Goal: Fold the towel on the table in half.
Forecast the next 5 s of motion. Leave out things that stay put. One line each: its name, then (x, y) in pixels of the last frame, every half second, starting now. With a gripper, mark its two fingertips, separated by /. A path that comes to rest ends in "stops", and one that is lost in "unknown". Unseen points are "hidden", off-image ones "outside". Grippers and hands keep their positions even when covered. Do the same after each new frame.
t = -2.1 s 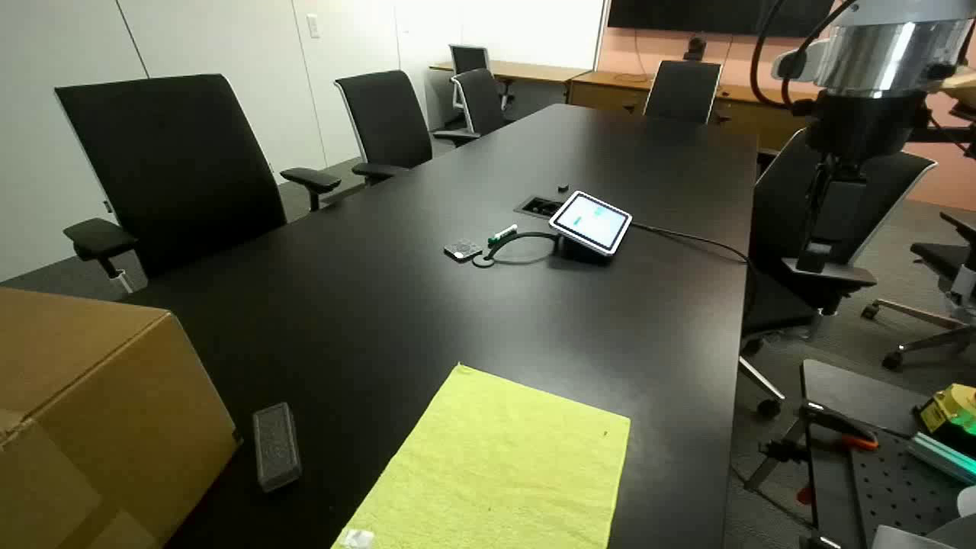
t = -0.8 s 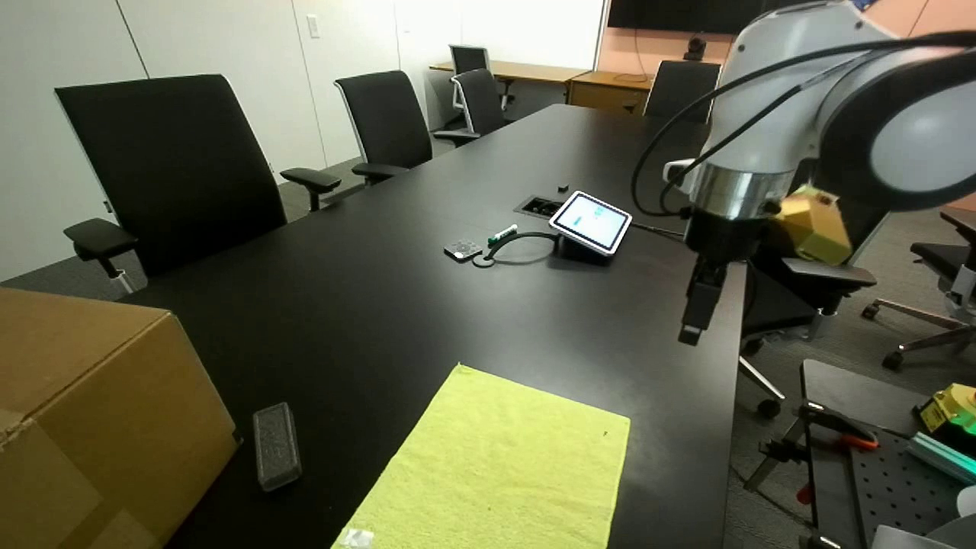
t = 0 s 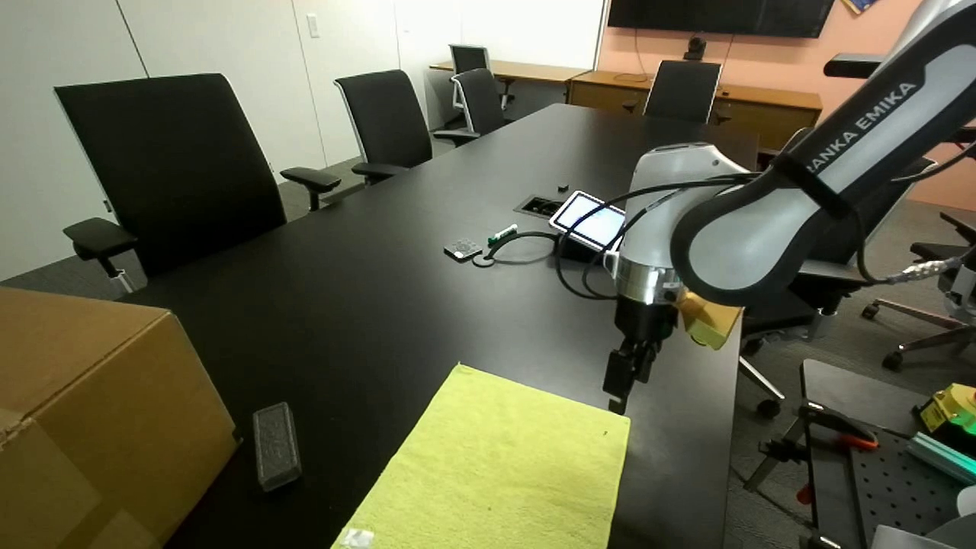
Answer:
gripper: (639, 380)/(618, 410) (644, 412)/(621, 443) (636, 419)/(612, 450) (631, 422)/(605, 452) (629, 422)/(602, 448) (615, 428)/(602, 443) (608, 428)/(602, 435) (607, 422)/(606, 424) (607, 412)/(606, 413) (586, 390)/(586, 392) (559, 368)/(558, 370)

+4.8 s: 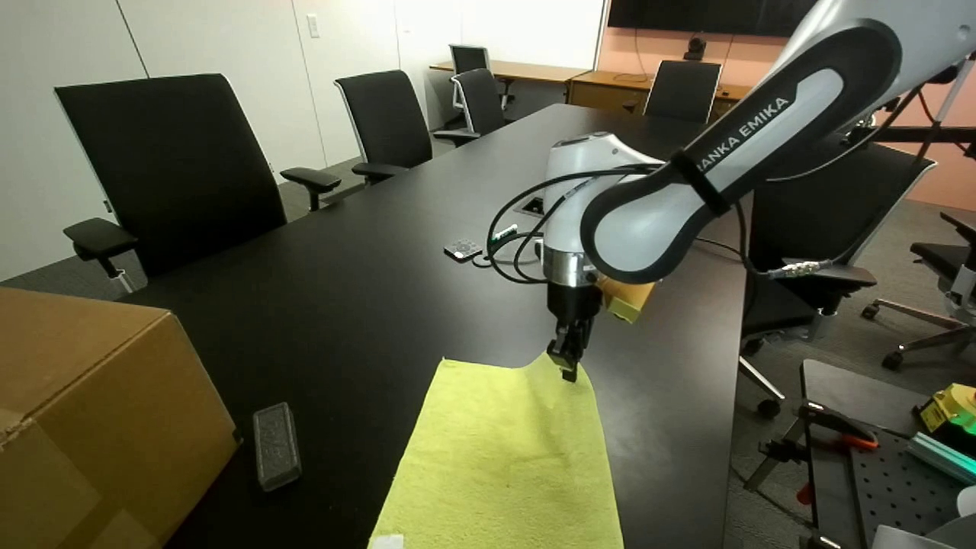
yellow towel: (500, 468) (490, 470) (480, 472) (471, 473) (463, 471) (455, 469) stops
gripper: (572, 376)/(571, 377) (540, 363)/(539, 364) (509, 370)/(508, 371) (477, 372)/(475, 373) (461, 374)/(459, 375) (446, 368)/(443, 370) (450, 354)/(428, 374) (467, 353)/(443, 391) (487, 344)/(474, 388) (508, 365)/(504, 413) (488, 395)/(497, 447)

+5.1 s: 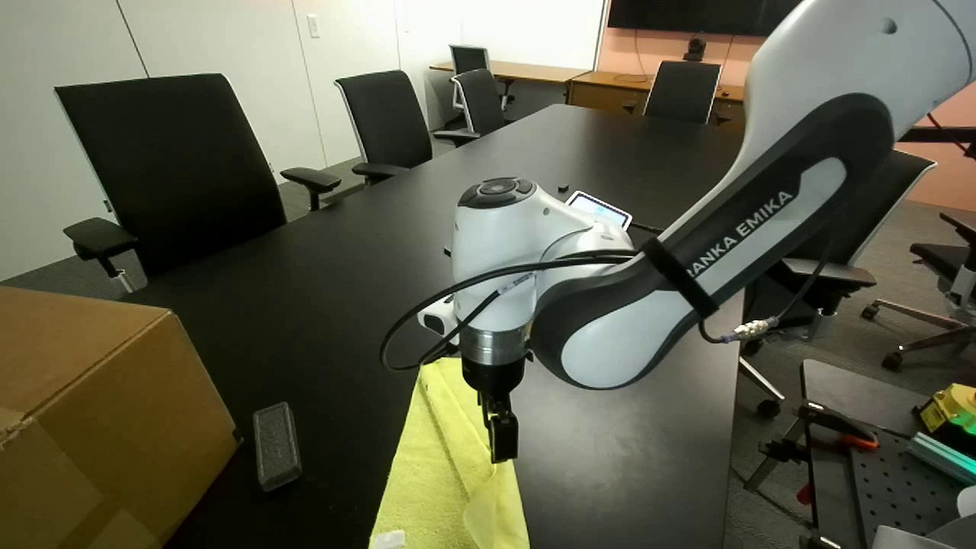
gripper: (484, 403)/(498, 456) (479, 422)/(513, 468) (480, 431)/(518, 475) (479, 451)/(517, 497) (472, 459)/(509, 505) (472, 460)/(507, 504) (474, 458)/(507, 502) (471, 453)/(502, 498) (478, 462)/(496, 488) (482, 466)/(483, 467) (475, 456)/(475, 457)

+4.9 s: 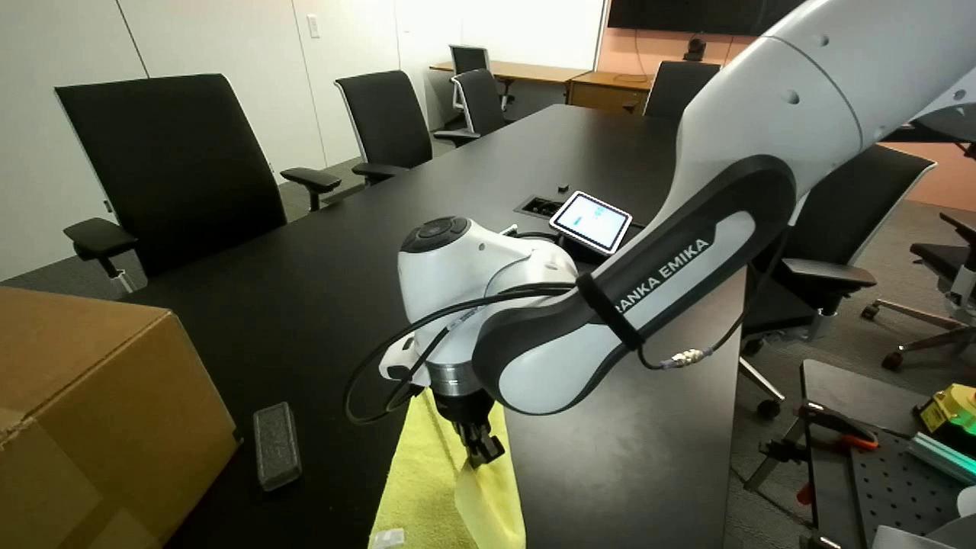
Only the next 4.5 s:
yellow towel: (451, 468) (450, 467) (445, 465) (437, 465) (427, 470) stops
gripper: (476, 457)/(477, 458) (456, 455)/(457, 456) (431, 446)/(432, 447) (412, 440)/(413, 442) (397, 466)/(398, 468) (367, 457)/(371, 483) (389, 374)/(388, 425) (479, 291)/(471, 332) (554, 264)/(542, 301) (634, 253)/(619, 290)

